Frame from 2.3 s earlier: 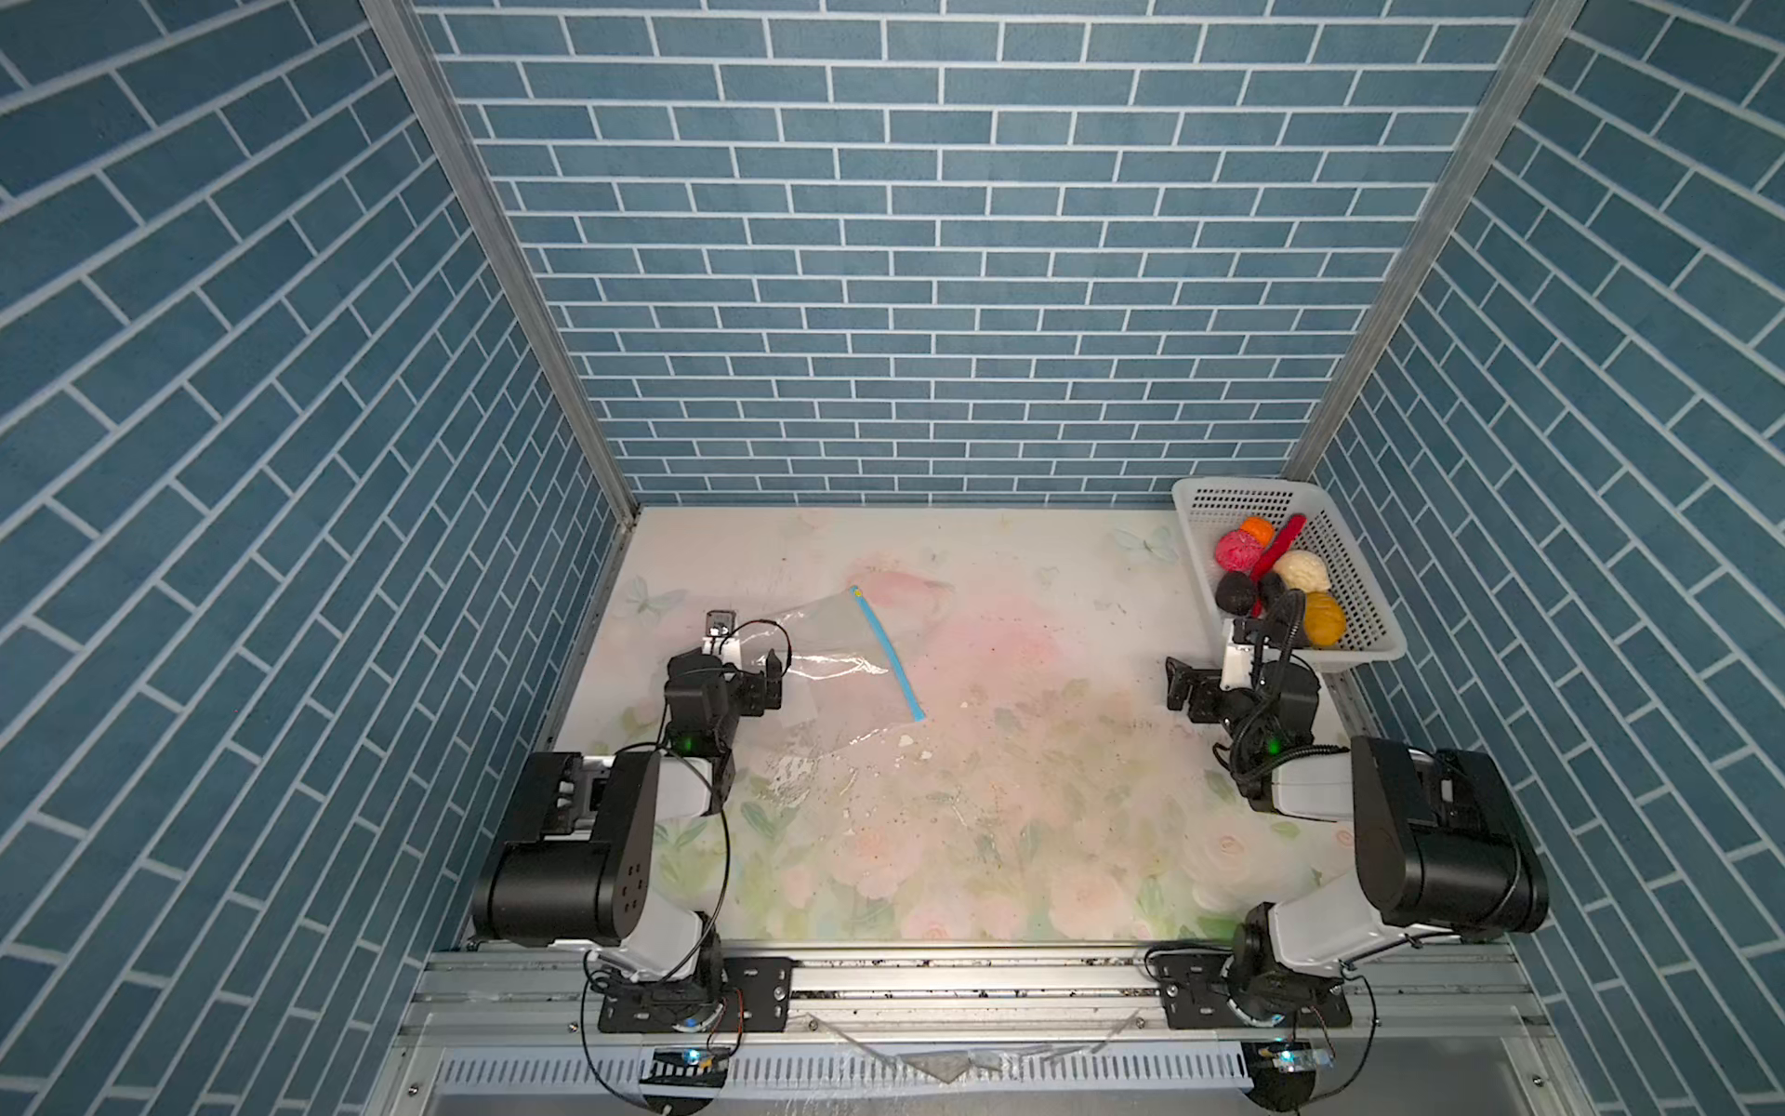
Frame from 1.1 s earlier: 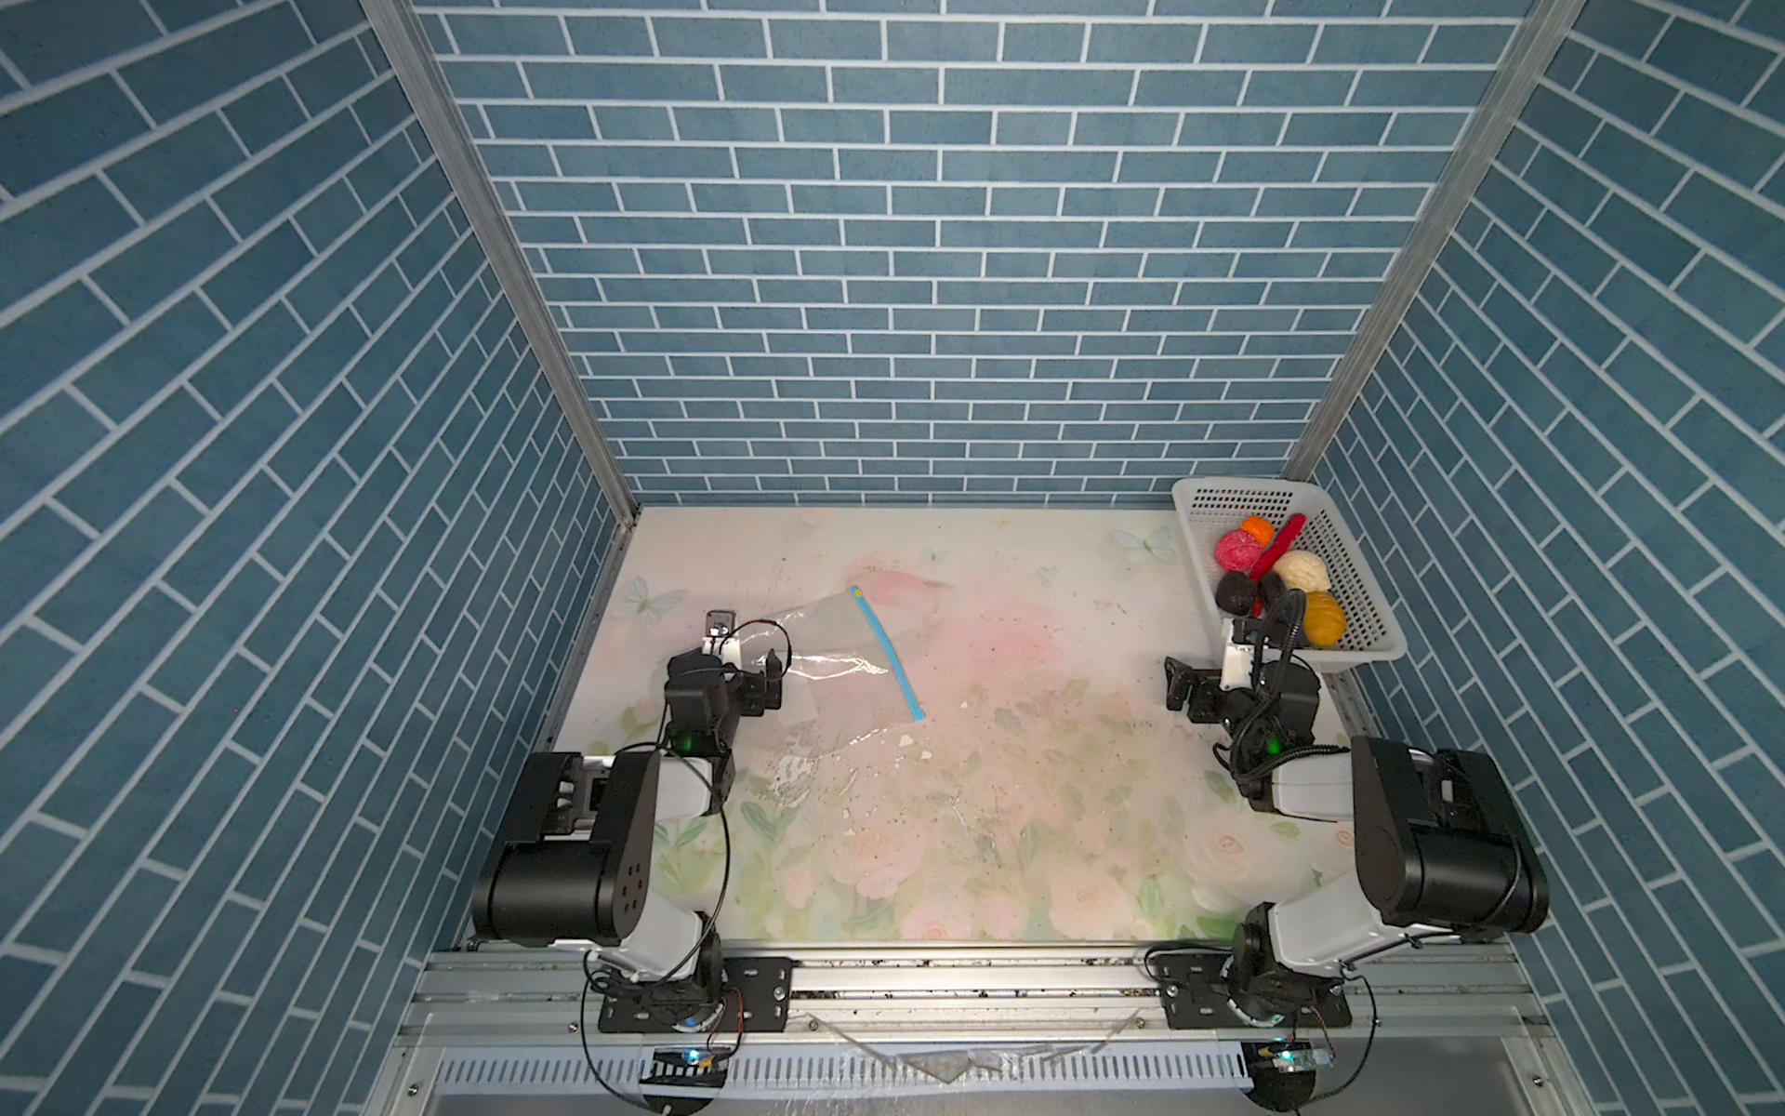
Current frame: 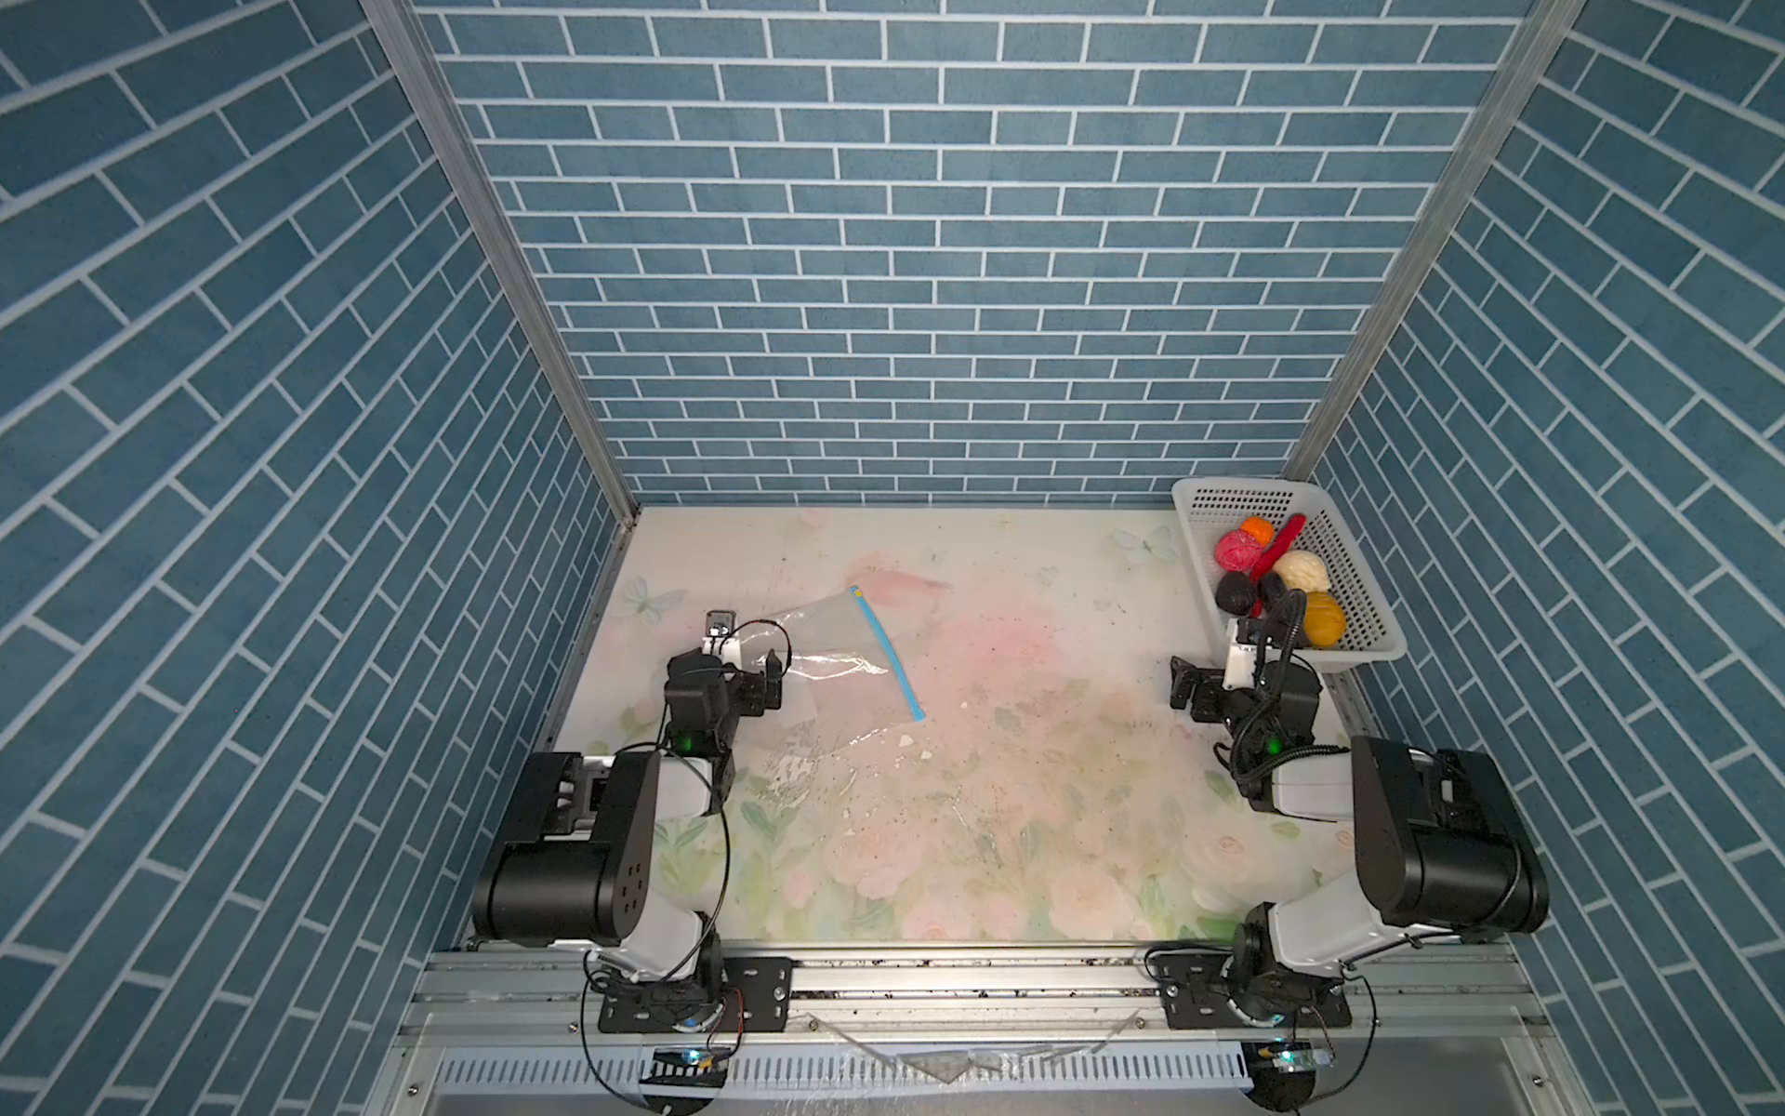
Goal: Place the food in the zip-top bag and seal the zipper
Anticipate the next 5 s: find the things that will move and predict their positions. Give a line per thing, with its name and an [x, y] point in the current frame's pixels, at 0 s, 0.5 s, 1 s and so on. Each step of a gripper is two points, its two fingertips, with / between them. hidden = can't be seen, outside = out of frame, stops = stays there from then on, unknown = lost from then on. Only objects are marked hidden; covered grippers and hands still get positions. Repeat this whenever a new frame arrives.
white plastic basket: [1286, 572] [1286, 572] [1286, 572] [1286, 572] [1284, 572] [1280, 572] [1280, 572] [1280, 570] [1275, 570] [1240, 574] [1187, 576]
dark round avocado: [1236, 594] [1236, 594] [1236, 594] hidden hidden [1230, 589] [1230, 589] [1230, 587] [1225, 587] [1196, 591] [1150, 596]
robot's left gripper: [705, 652]/[771, 655] [706, 652]/[772, 655] [706, 652]/[772, 655] [669, 599]/[741, 589] [782, 580]/[851, 574] [842, 605]/[906, 601] [873, 619]/[936, 617] [887, 617]/[948, 613] [886, 624]/[947, 619] [882, 635]/[942, 629] [878, 639]/[939, 632]
robot's right gripper: [1176, 661]/[1239, 665] [1180, 662]/[1244, 667] [1180, 662]/[1243, 667] [1177, 624]/[1236, 629] [1194, 592]/[1254, 602] [1195, 578]/[1242, 583] [1178, 566]/[1201, 568] [1185, 569]/[1197, 569] [1184, 567]/[1193, 567] [1150, 577]/[1159, 577] [1099, 584]/[1108, 584]

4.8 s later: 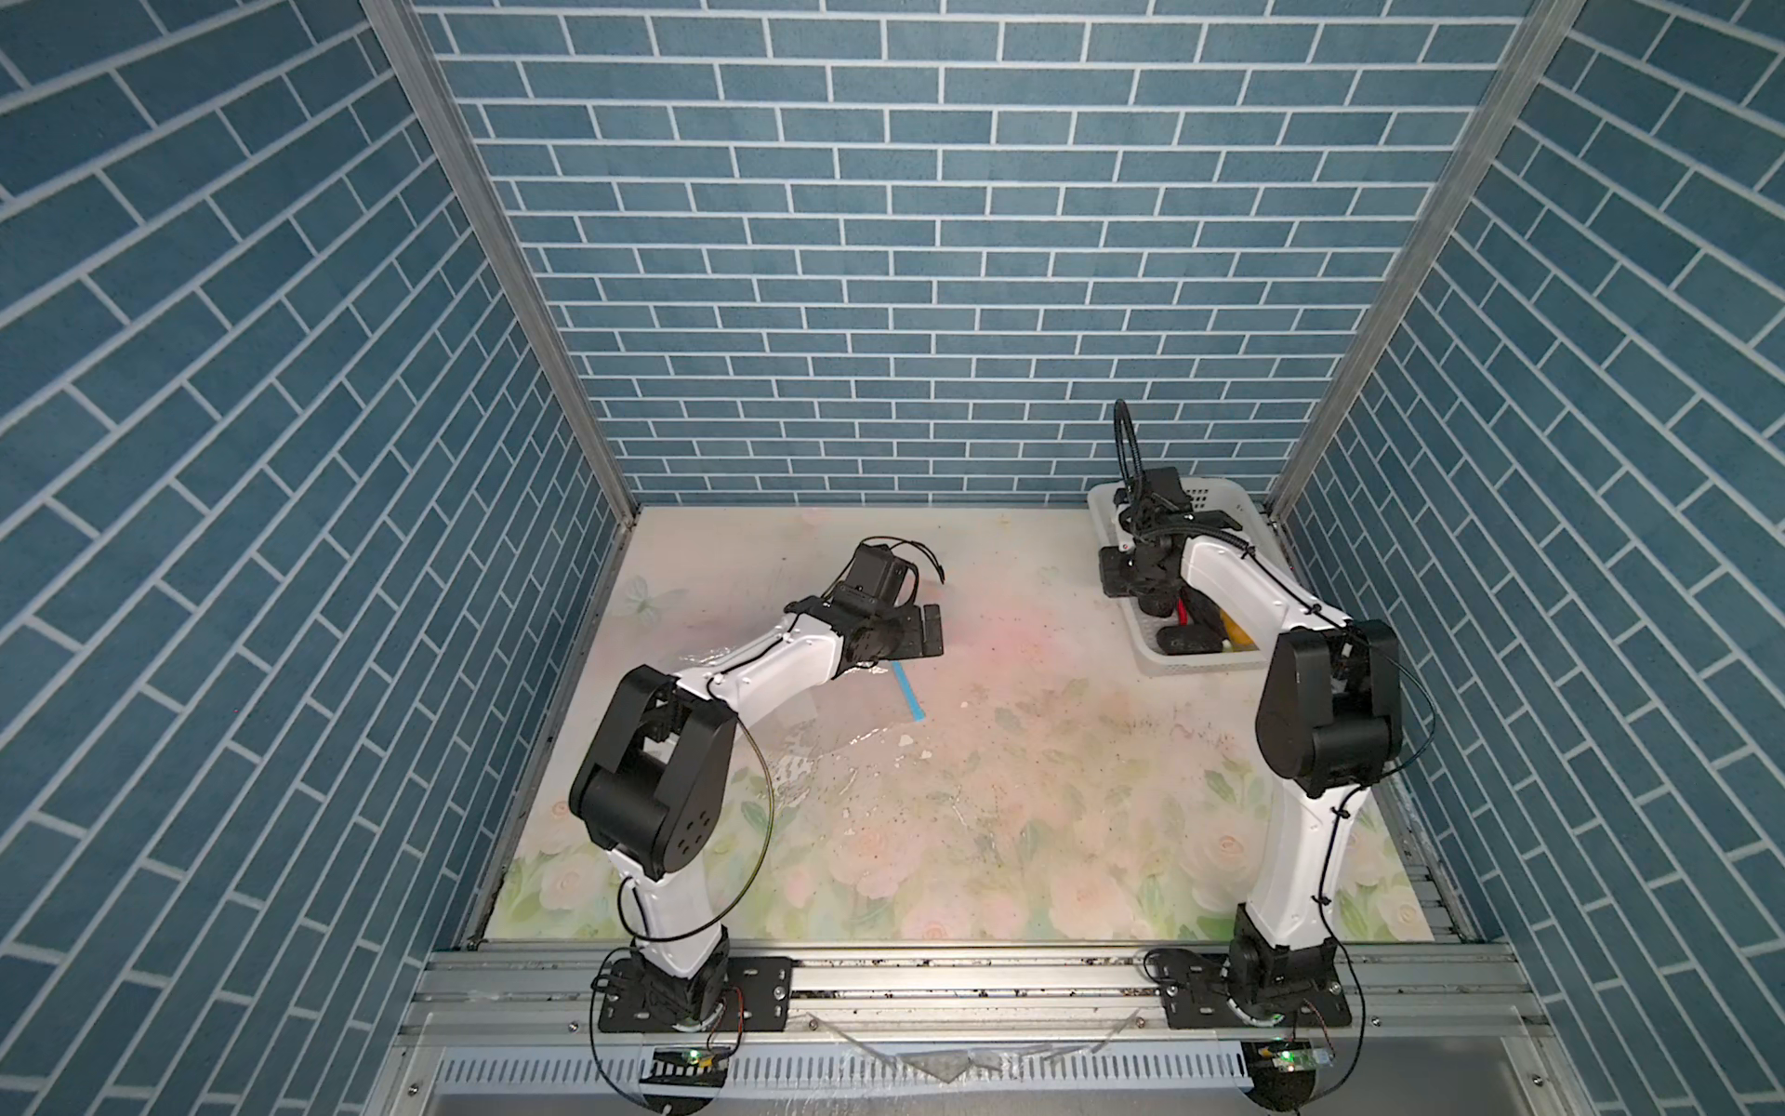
robot's left gripper: [878, 640]/[939, 634] [880, 639]/[940, 630] [877, 643]/[938, 635] [826, 683]/[888, 671] [797, 695]/[854, 669] [830, 662]/[869, 638] [826, 675]/[864, 650] [831, 673]/[869, 648] [831, 677]/[869, 652] [839, 664]/[879, 640] [838, 658]/[880, 636]
robot's right gripper: [1109, 583]/[1118, 583] [1092, 574]/[1101, 574] [1089, 571]/[1099, 571] [1056, 569]/[1079, 569] [939, 634]/[957, 630] [909, 644]/[923, 642] [892, 667]/[905, 666] [890, 670]/[894, 670] [895, 682]/[896, 682] [881, 672]/[881, 671] [867, 679]/[868, 679]

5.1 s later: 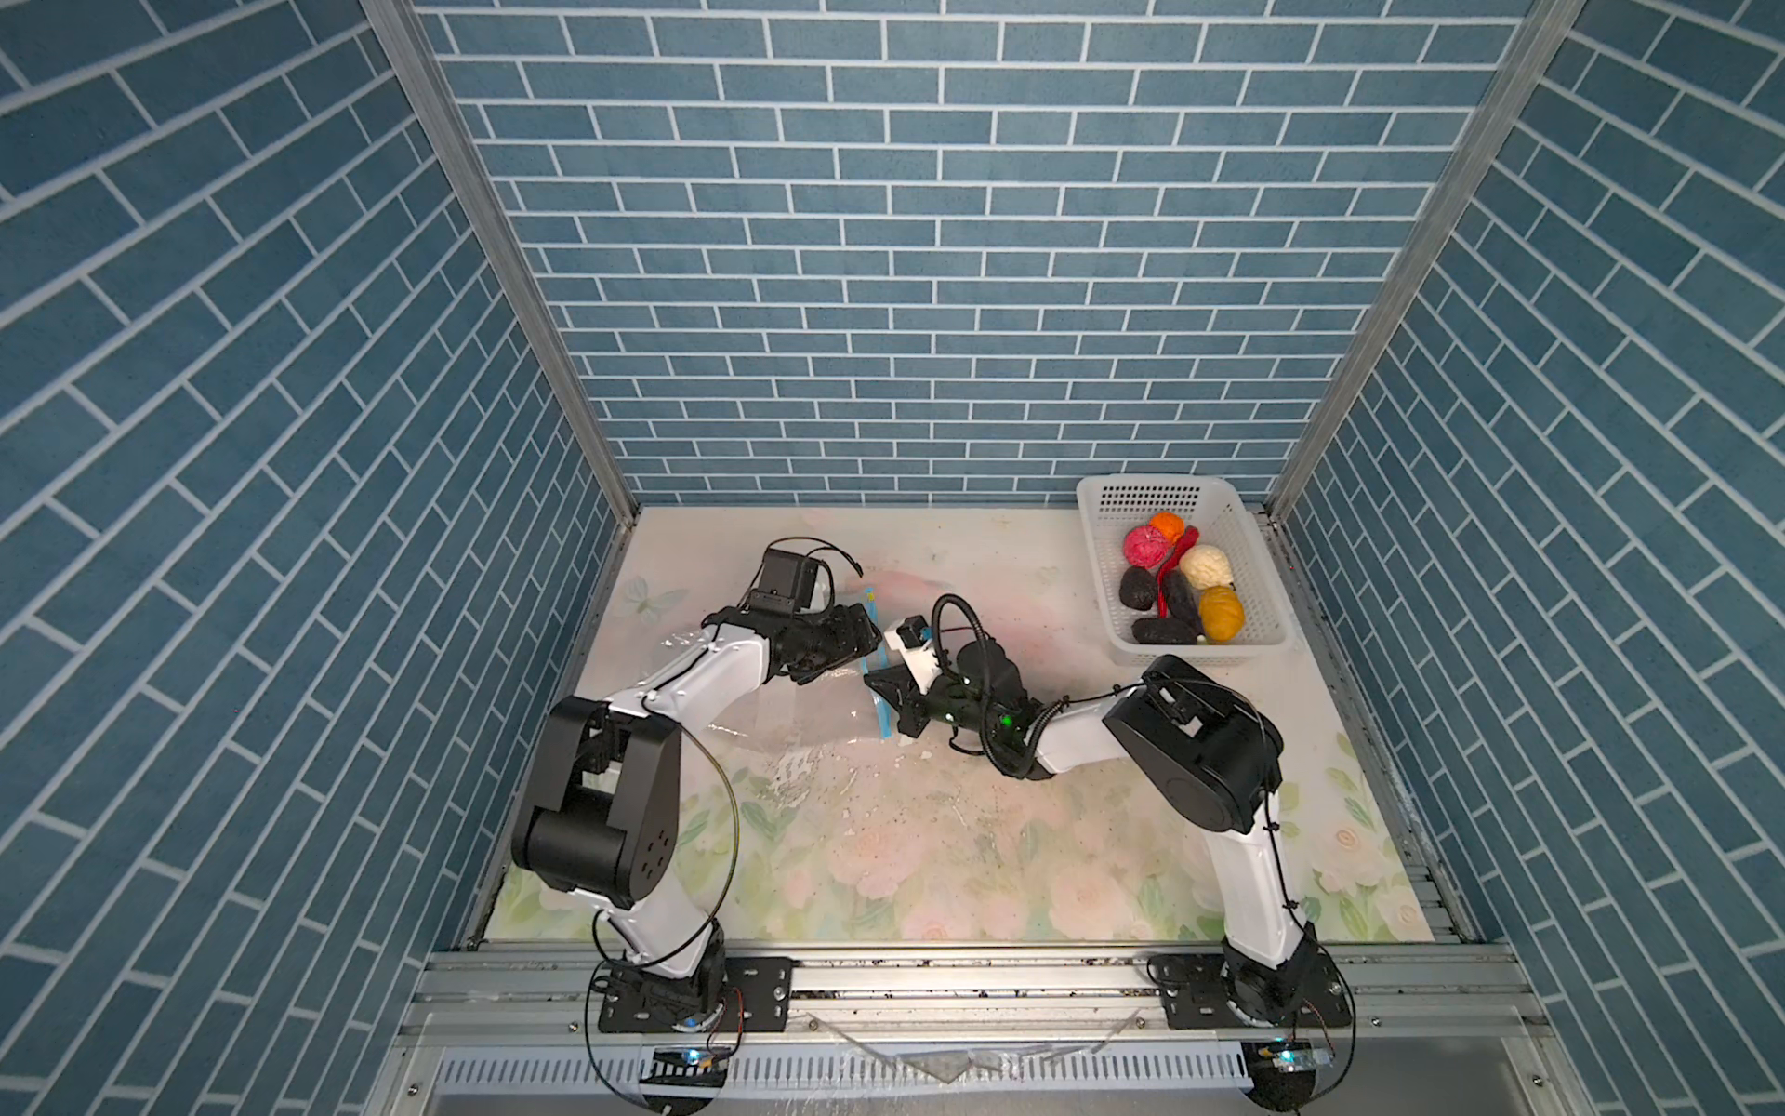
clear zip-top bag with blue zipper: [781, 678] [781, 675] [784, 672] [784, 674] [784, 679] [789, 681] [798, 681] [810, 681] stops
robot's left gripper: [837, 659]/[880, 638] [839, 658]/[886, 647] [844, 660]/[871, 657] [850, 661]/[861, 660] [862, 665]/[867, 665] [871, 665]/[874, 664] [878, 659]/[881, 658] [888, 657]/[891, 657] stops
robot's right gripper: [865, 678]/[866, 678] [861, 683]/[862, 682] [859, 686]/[859, 686] [859, 689]/[860, 688] [867, 705]/[873, 693] [905, 689]/[918, 674] [892, 668]/[913, 651] [889, 672]/[920, 653] [902, 672]/[933, 656] [908, 673]/[941, 660] [947, 652]/[988, 637]

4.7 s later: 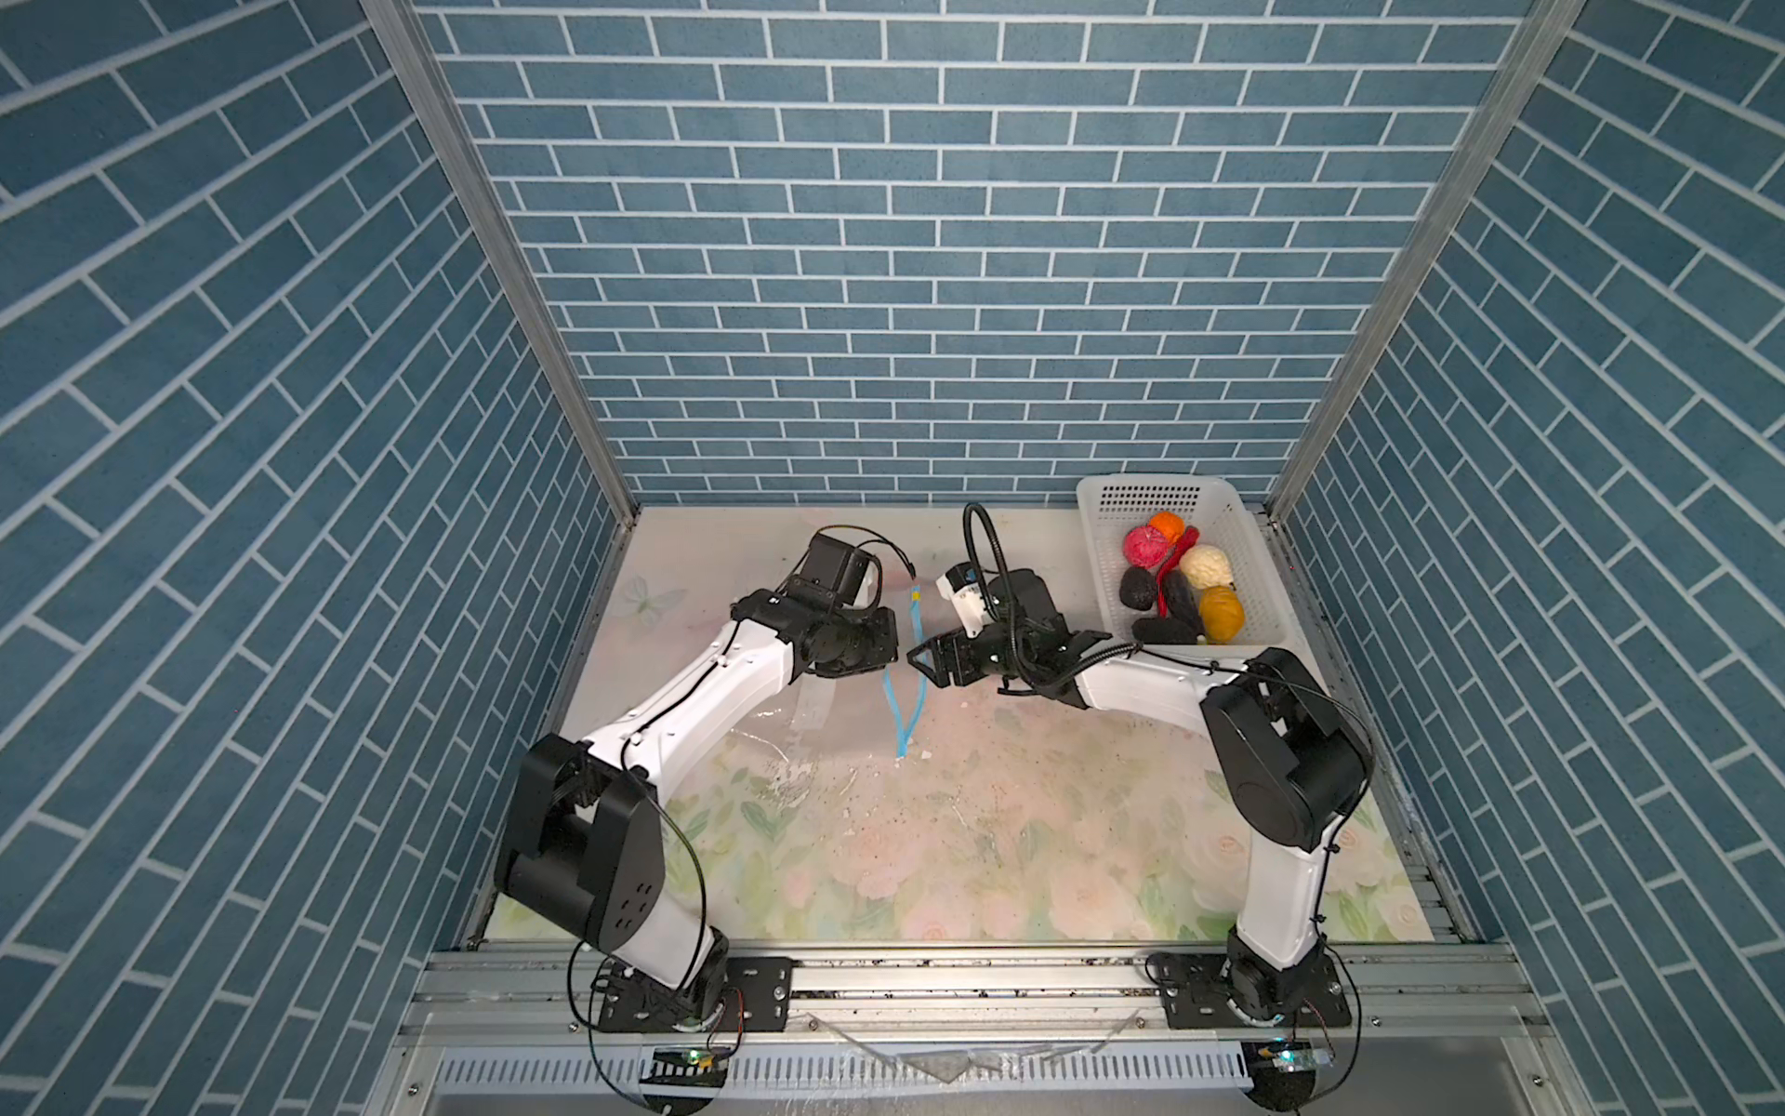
clear zip-top bag with blue zipper: [812, 681] [823, 675] [835, 669] [843, 666] [848, 664] [850, 664] [855, 664] [866, 664] [877, 662] stops
robot's left gripper: [890, 652]/[891, 652] [900, 637]/[900, 637] [915, 629]/[915, 629] [924, 623]/[924, 623] [927, 625]/[927, 625] [929, 624]/[929, 624] [936, 626]/[936, 626] [948, 634]/[948, 634] [961, 625]/[961, 625] stops
robot's right gripper: [910, 657]/[945, 644] [1003, 630]/[1050, 615] [1077, 593]/[1125, 585] [1065, 591]/[1105, 587] [1057, 594]/[1092, 592] [1041, 599]/[1070, 596] [1038, 606]/[1072, 601] [1065, 583]/[1101, 577] [1087, 560]/[1125, 555] [1106, 559]/[1144, 557] [1097, 551]/[1151, 551]

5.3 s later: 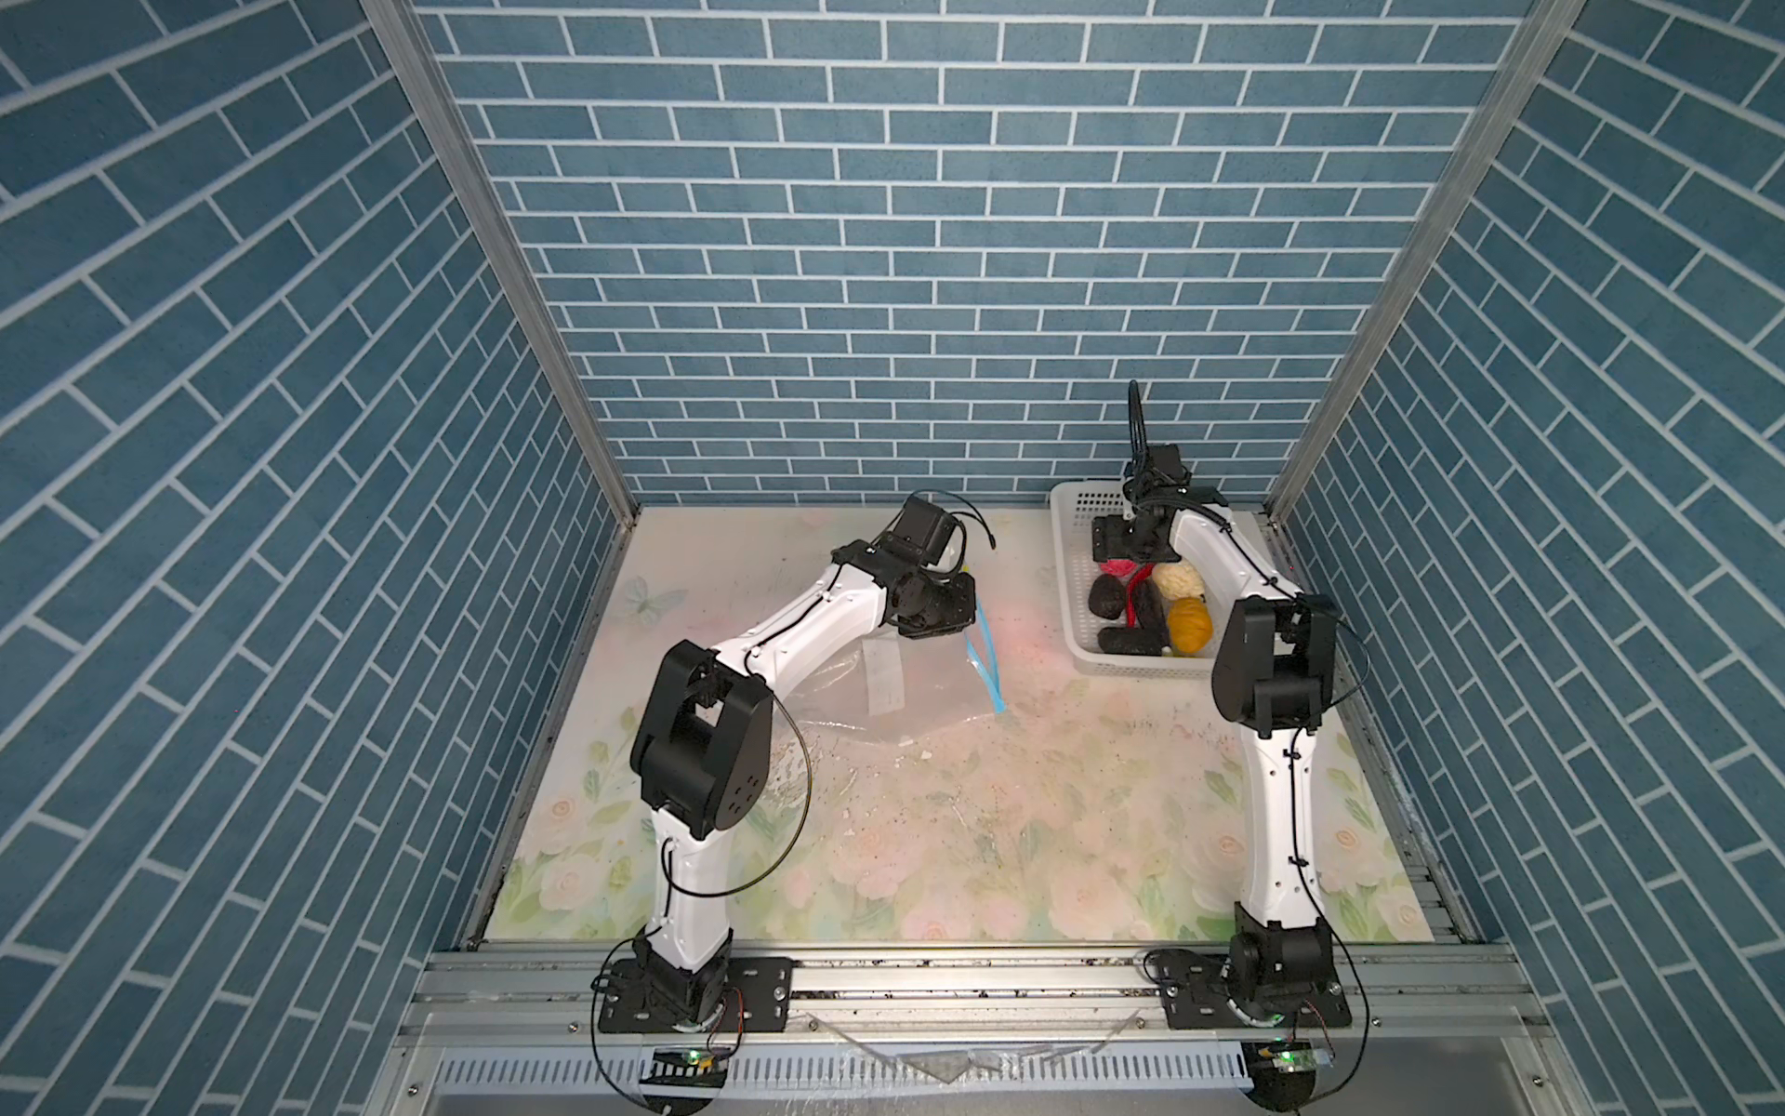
pink-red round fruit: [1118, 561] [1118, 557] [1118, 553] [1119, 547] [1118, 550] [1080, 574] [1041, 594] [1016, 607] [1004, 615] [1002, 625] [988, 638]
robot's right gripper: [1096, 549]/[1146, 549] [1099, 553]/[1141, 556] [1099, 550]/[1137, 553] [1102, 537]/[1139, 542] [1103, 545]/[1139, 551] [1078, 565]/[1113, 570] [1021, 602]/[1049, 606] [1009, 606]/[1034, 611] [997, 615]/[1020, 621] [992, 626]/[1015, 632] [988, 636]/[1017, 644]

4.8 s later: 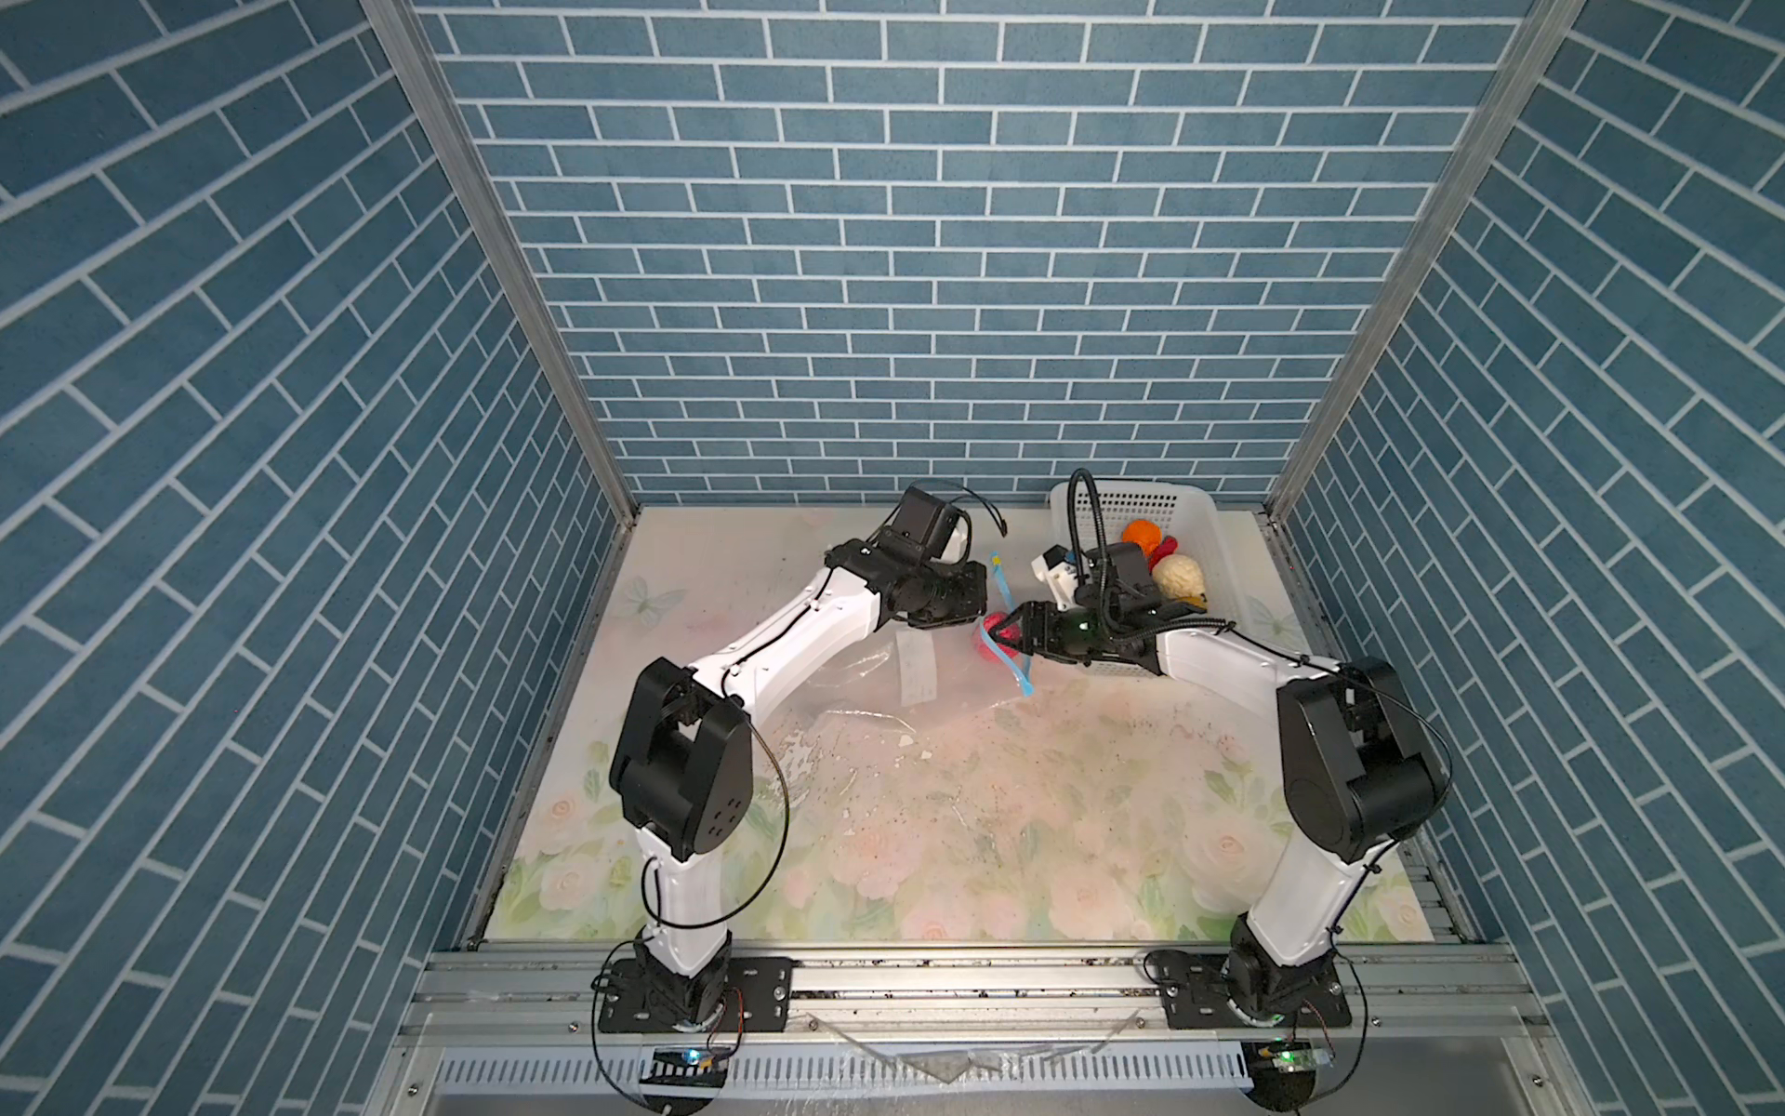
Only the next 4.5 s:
pink-red round fruit: [1001, 631] [968, 650] [948, 662] stops
robot's right gripper: [991, 634]/[1017, 642] [987, 639]/[1018, 647] [990, 644]/[1019, 652] [1010, 625]/[1045, 631] [1062, 567]/[1103, 576] [1098, 591]/[1141, 600] [1093, 593]/[1136, 602] stops

